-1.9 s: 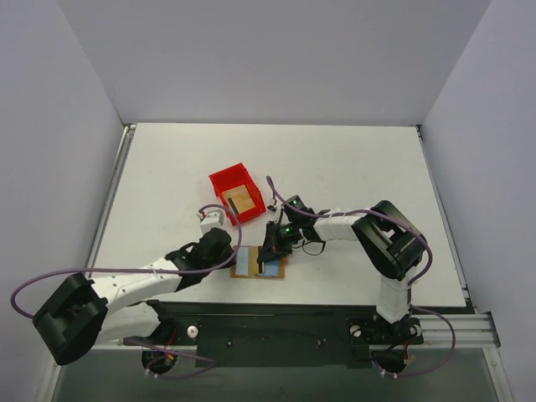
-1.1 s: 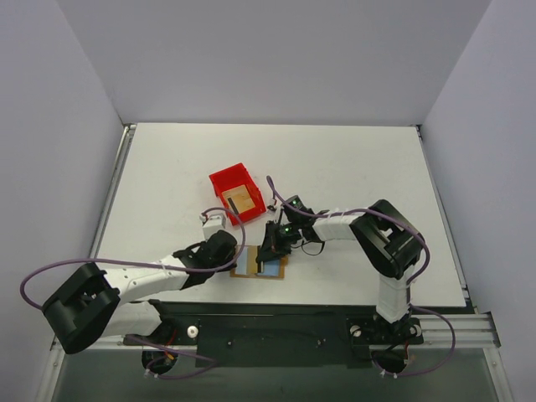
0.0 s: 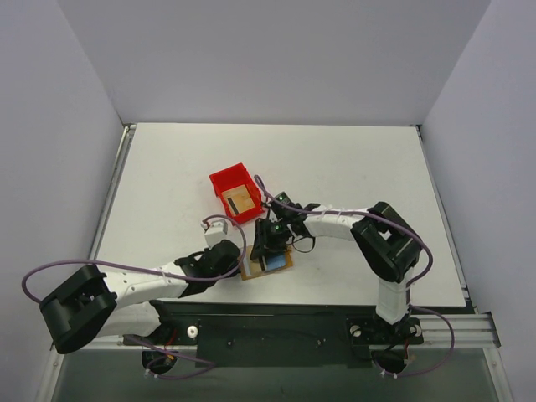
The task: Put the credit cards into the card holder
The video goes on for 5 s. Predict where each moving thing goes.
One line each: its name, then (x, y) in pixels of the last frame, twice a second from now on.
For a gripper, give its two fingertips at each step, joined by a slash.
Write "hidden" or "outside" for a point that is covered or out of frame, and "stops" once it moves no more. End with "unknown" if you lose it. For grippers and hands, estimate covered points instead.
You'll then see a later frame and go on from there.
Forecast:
tan card holder with blue sleeves: (266, 260) (277, 258) (286, 256) (286, 254) (288, 257) stops
gold card with black stripe: (259, 260) (267, 260) (277, 259) (278, 256) (279, 260) (277, 261) (276, 261) stops
robot's left gripper: (237, 264)/(237, 264) (244, 266)/(245, 266) (246, 266)/(247, 266) (245, 265)/(249, 265) (245, 267)/(248, 266) (245, 267)/(248, 266) (251, 264)/(254, 263) (257, 254)/(260, 254) (270, 260)/(273, 260) (265, 267)/(268, 267) (265, 267)/(268, 267)
robot's right gripper: (253, 258)/(258, 258) (262, 256)/(270, 256) (272, 256)/(280, 255) (273, 251)/(281, 250) (278, 249)/(286, 248) (281, 249)/(288, 247) (285, 249)/(289, 249) (282, 252)/(285, 252) (282, 252)/(285, 252) (275, 255)/(278, 254) (274, 255)/(277, 255)

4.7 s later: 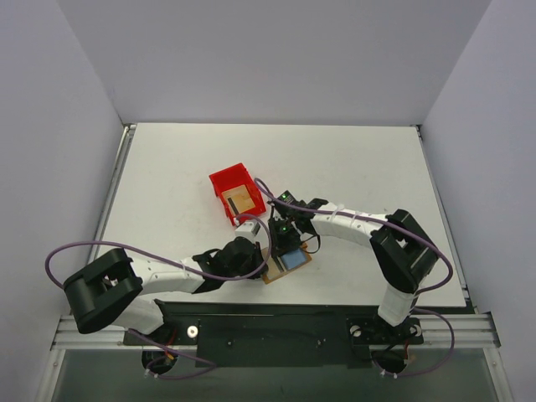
robot's left gripper: (265, 267)/(268, 267) (265, 267)/(268, 267) (264, 267)/(267, 267) (264, 267)/(267, 267) (263, 268)/(267, 268) (263, 268)/(267, 268) (258, 260)/(263, 260) (221, 221)/(231, 219) (207, 173)/(220, 169) (222, 137)/(233, 144) (220, 165)/(228, 173)
robot's right gripper: (273, 256)/(276, 255) (276, 256)/(279, 256) (278, 256)/(282, 255) (279, 257)/(284, 256) (276, 257)/(280, 256) (277, 255)/(281, 254) (274, 237)/(287, 234) (270, 213)/(282, 211) (271, 221)/(282, 219) (279, 229)/(290, 228) (280, 233)/(291, 232)

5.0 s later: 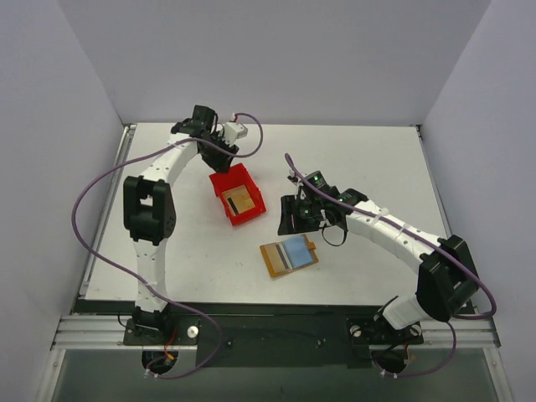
red plastic bin: (237, 193) (241, 189) (246, 185) (251, 187) (259, 195) (248, 197) (252, 204) (257, 209) (259, 211) stops
gold card with black stripe: (240, 202) (245, 197) (253, 191) (260, 189) (259, 205) (247, 208) (248, 213) (252, 216) (253, 217) stops
small gold card: (234, 193) (238, 190) (243, 187) (247, 191) (251, 197) (238, 200) (240, 206) (244, 209) (245, 211) stops
robot's left gripper: (220, 164)/(228, 172) (223, 180)/(227, 183) (224, 179)/(227, 180) (228, 196)/(231, 196) (240, 210)/(243, 209) (227, 211)/(230, 210) (231, 217)/(234, 215) (235, 220)/(239, 219) (234, 221)/(237, 219) stops
robot's right gripper: (280, 233)/(291, 232) (281, 233)/(289, 232) (288, 236)/(288, 236) (292, 227)/(292, 227) (293, 221)/(293, 221) (277, 214)/(278, 213) (257, 212)/(263, 210) (257, 212)/(267, 208) (258, 215)/(269, 210) (256, 218)/(267, 213) (251, 220)/(261, 216)

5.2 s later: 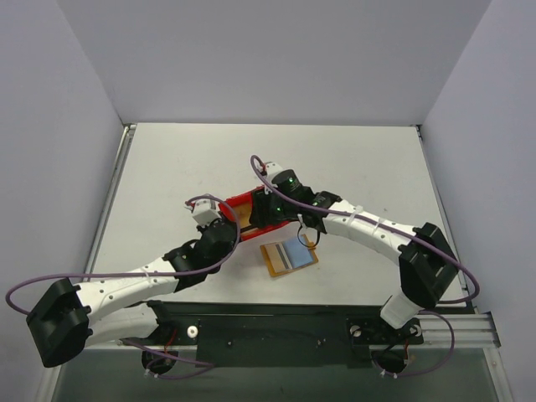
red plastic bin: (255, 213) (255, 210) (256, 209) (248, 203) (247, 203) (249, 209) stops
gold card with black stripe: (250, 221) (253, 219) (257, 218) (277, 203) (288, 200) (290, 204) (293, 196) (293, 186) (291, 187) (289, 193) (289, 196)
robot's left gripper: (233, 224)/(237, 223) (236, 223)/(240, 221) (238, 222)/(241, 221) (229, 214)/(232, 212) (224, 219)/(228, 217) (215, 217)/(228, 211) (216, 201)/(232, 196) (242, 191)/(254, 191) (255, 189)/(263, 189) (267, 194)/(274, 194) (275, 195)/(277, 196)
robot's right gripper: (251, 220)/(261, 216) (252, 217)/(256, 216) (257, 214)/(257, 214) (279, 196)/(279, 196) (290, 200)/(290, 200) (294, 200)/(294, 200) (294, 194)/(294, 194) (301, 182)/(301, 182) (299, 183)/(299, 183) (294, 192)/(294, 192) (295, 194)/(295, 194)

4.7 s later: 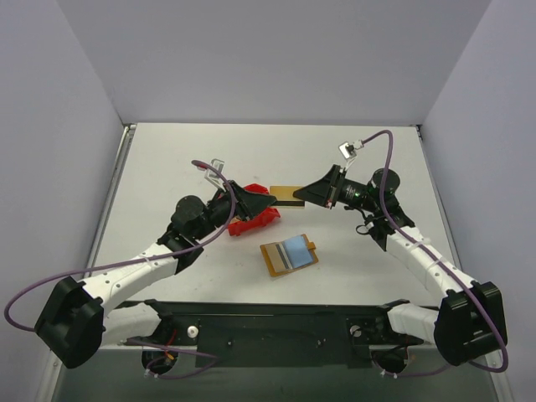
gold card with black stripe: (287, 197) (291, 196) (295, 206) (291, 226) (279, 238) (280, 244) (281, 245) (297, 234) (322, 217) (325, 222) (316, 234)
robot's left gripper: (273, 196)/(275, 196) (279, 194)/(279, 194) (289, 200)/(289, 200) (282, 219)/(282, 219) (271, 235)/(271, 235) (273, 239)/(273, 239) (274, 239)/(274, 239) (267, 221)/(273, 229) (249, 210)/(263, 214) (253, 223)/(268, 225) (285, 245)/(285, 245)
robot's right gripper: (294, 193)/(294, 193) (296, 193)/(296, 193) (299, 200)/(302, 198) (295, 214)/(298, 207) (283, 236)/(286, 228) (283, 240)/(284, 233) (281, 244)/(281, 242) (285, 228)/(285, 228) (318, 221)/(318, 221) (324, 221)/(324, 221) (317, 234)/(317, 234)

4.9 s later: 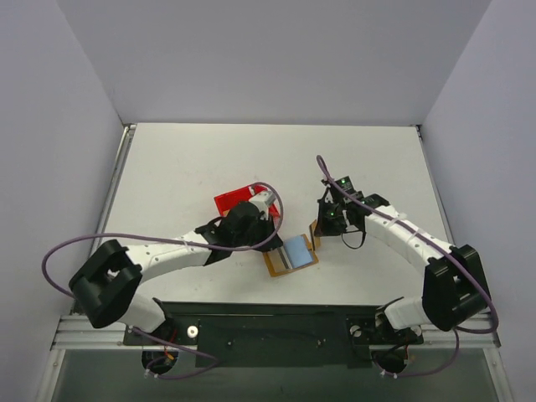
gold card with black stripe: (317, 234) (316, 239) (314, 242) (312, 246) (307, 249) stops
robot's left gripper: (282, 243)/(283, 243) (290, 256)/(290, 256) (290, 257)/(290, 257) (292, 256)/(292, 256) (292, 256)/(292, 256) (284, 251)/(284, 251) (291, 253)/(291, 253) (288, 255)/(288, 255) stops
robot's right gripper: (316, 233)/(316, 233) (315, 238)/(315, 238) (312, 245)/(312, 245) (309, 248)/(309, 248) (300, 248)/(300, 248) (298, 248)/(298, 248) (298, 249)/(298, 249) (299, 249)/(299, 249) (305, 247)/(305, 247) (304, 248)/(304, 248) (300, 249)/(300, 249)

